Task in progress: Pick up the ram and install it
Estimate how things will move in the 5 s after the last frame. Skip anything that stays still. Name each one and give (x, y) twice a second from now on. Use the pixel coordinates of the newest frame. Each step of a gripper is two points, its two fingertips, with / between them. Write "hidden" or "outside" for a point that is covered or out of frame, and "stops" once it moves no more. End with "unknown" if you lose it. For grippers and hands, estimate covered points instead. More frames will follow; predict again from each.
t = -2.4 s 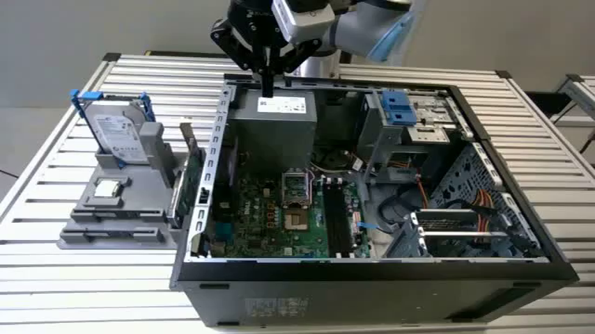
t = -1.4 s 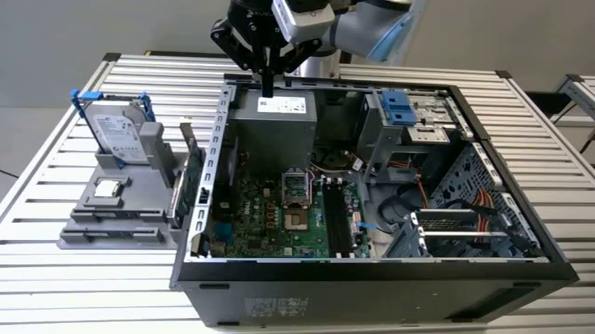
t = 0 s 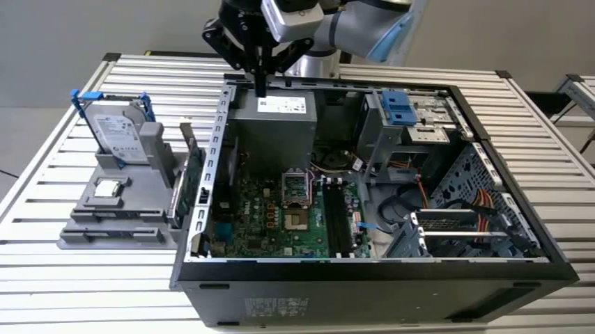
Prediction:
gripper: (263, 94)/(263, 94) (261, 94)/(261, 94) (258, 94)/(258, 94) (254, 94)/(254, 94) (247, 93)/(247, 93) (242, 93)/(242, 93) (238, 93)/(238, 93) (235, 93)/(235, 93) (231, 93)/(231, 93) (227, 93)/(227, 93) (224, 93)/(224, 93)

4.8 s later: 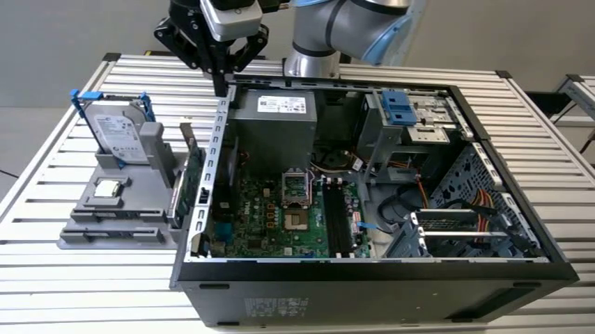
gripper: (225, 93)/(225, 93) (223, 93)/(223, 93) (221, 93)/(221, 93) (218, 93)/(218, 93) (214, 93)/(214, 93) (209, 93)/(209, 93) (205, 93)/(205, 93) (201, 93)/(201, 93) (198, 93)/(198, 93) (194, 92)/(194, 92) (190, 92)/(190, 92)

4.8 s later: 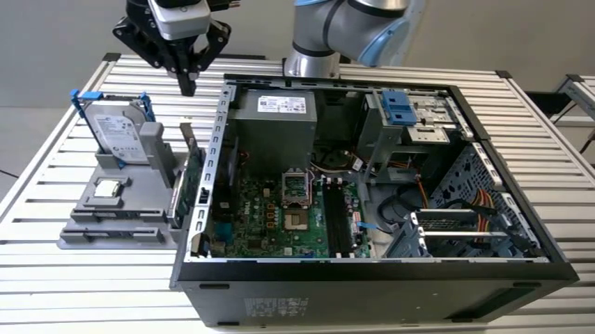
gripper: (192, 92)/(192, 92) (187, 92)/(187, 92) (182, 92)/(182, 92) (178, 92)/(178, 92) (173, 92)/(173, 92) (168, 92)/(168, 92) (164, 92)/(164, 92) (159, 91)/(159, 91) (154, 91)/(154, 91) (149, 91)/(149, 91) (145, 91)/(145, 91)

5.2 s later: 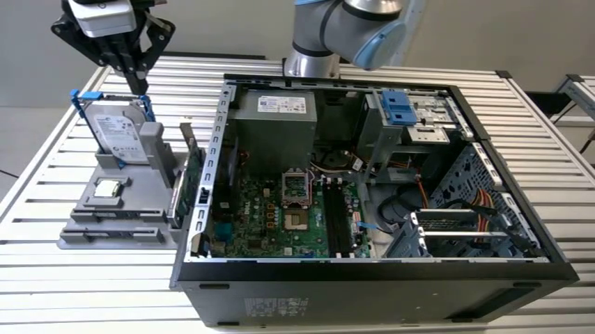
gripper: (143, 91)/(143, 91) (139, 91)/(139, 91) (136, 91)/(136, 91) (133, 91)/(133, 91) (129, 91)/(129, 91) (125, 91)/(125, 91) (122, 91)/(122, 91) (119, 91)/(119, 91) (115, 91)/(115, 91) (112, 90)/(112, 90) (108, 90)/(108, 90)

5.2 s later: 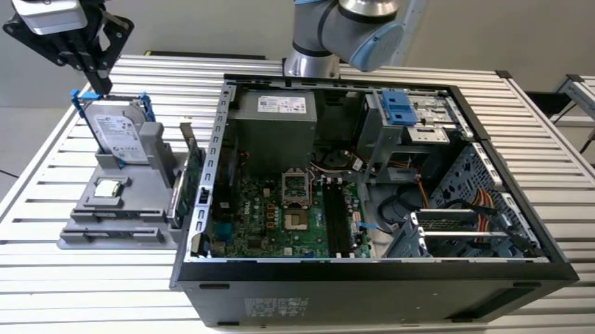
gripper: (106, 90)/(106, 90) (102, 90)/(102, 90) (99, 90)/(99, 90) (95, 90)/(95, 90) (92, 90)/(92, 90) (88, 90)/(88, 90) (85, 90)/(85, 90) (82, 90)/(82, 90) stops

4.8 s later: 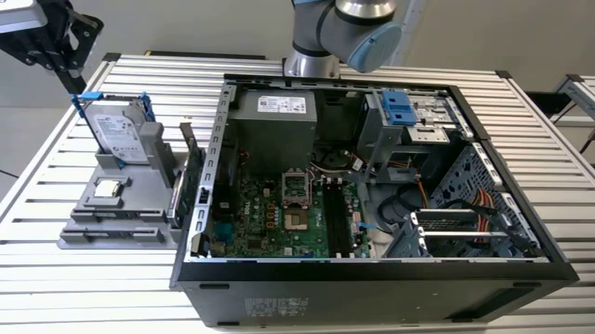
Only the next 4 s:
gripper: (79, 90)/(79, 90) (78, 91)/(78, 91) (76, 93)/(76, 93) (75, 95)/(75, 95) (74, 97)/(74, 97) (73, 99)/(73, 99) (71, 100)/(71, 100) (70, 102)/(70, 102) (68, 105)/(68, 105)

